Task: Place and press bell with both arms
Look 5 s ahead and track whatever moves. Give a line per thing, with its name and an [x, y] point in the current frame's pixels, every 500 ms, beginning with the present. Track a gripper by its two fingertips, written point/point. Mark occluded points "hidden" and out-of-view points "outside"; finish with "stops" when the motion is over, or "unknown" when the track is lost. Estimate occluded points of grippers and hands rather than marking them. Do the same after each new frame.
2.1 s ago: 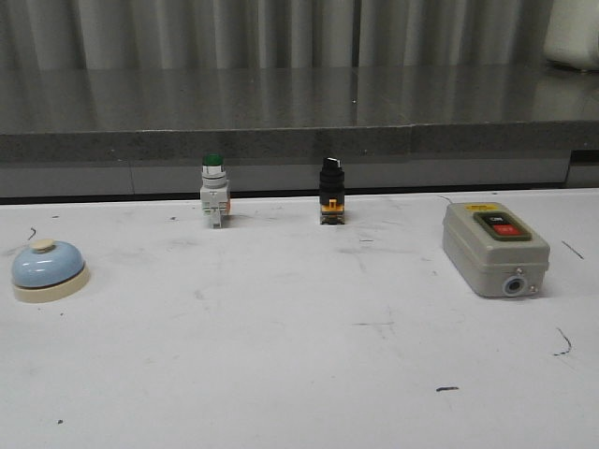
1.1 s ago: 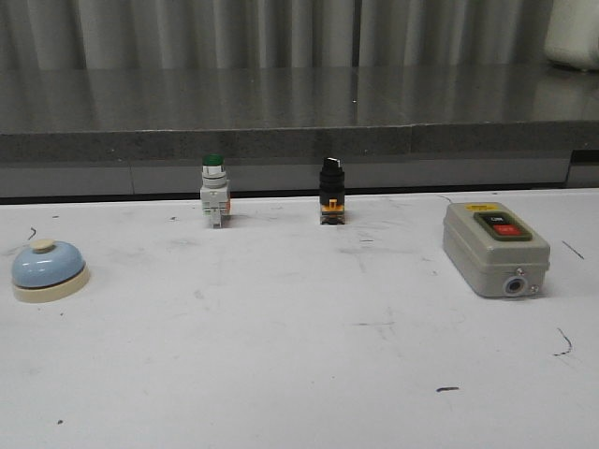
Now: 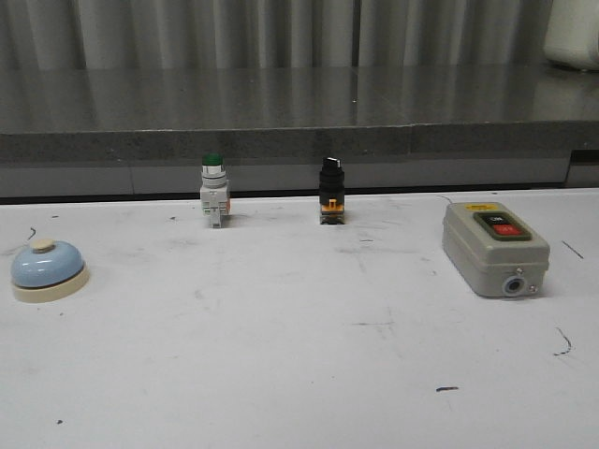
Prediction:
blue bell with cream base: [50, 271] [50, 271] [50, 271] [50, 271] [50, 271] [50, 271] [54, 271] [177, 256] [281, 258] [291, 274] [291, 276]
robot's left gripper: outside outside outside outside outside outside/[51, 235] [15, 271]/[75, 281] [49, 270]/[94, 276] [276, 261]/[316, 280] [275, 272]/[322, 296] [228, 142]/[283, 156]

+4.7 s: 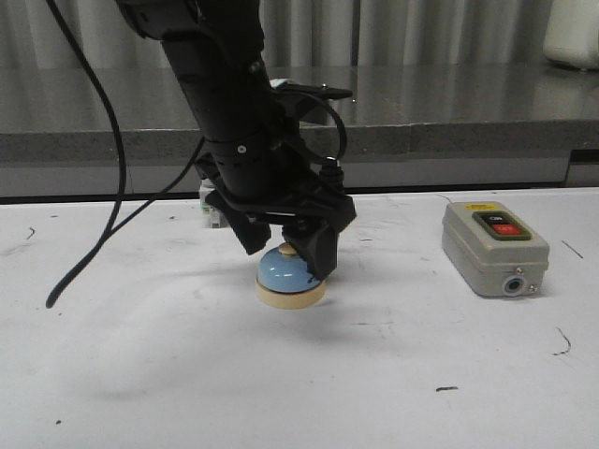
robot's left gripper: [276, 256]/[324, 279] [162, 87]/[221, 96] outside outside stops
robot's right gripper: outside outside outside outside outside outside outside [308, 108]/[308, 108] [288, 239]/[288, 239] [293, 152]/[293, 152] outside

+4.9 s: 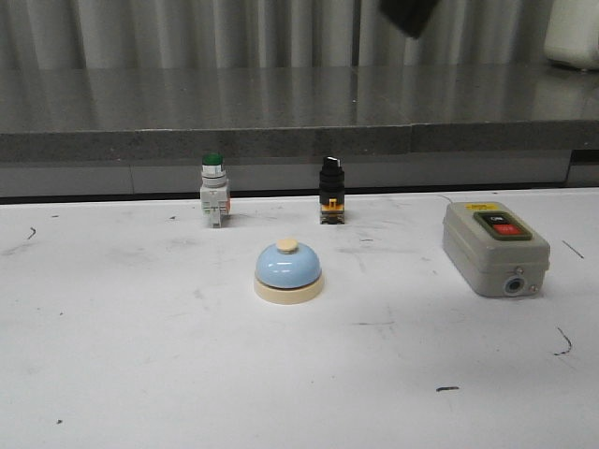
robot's right gripper: [418, 3]/[418, 3] outside stops

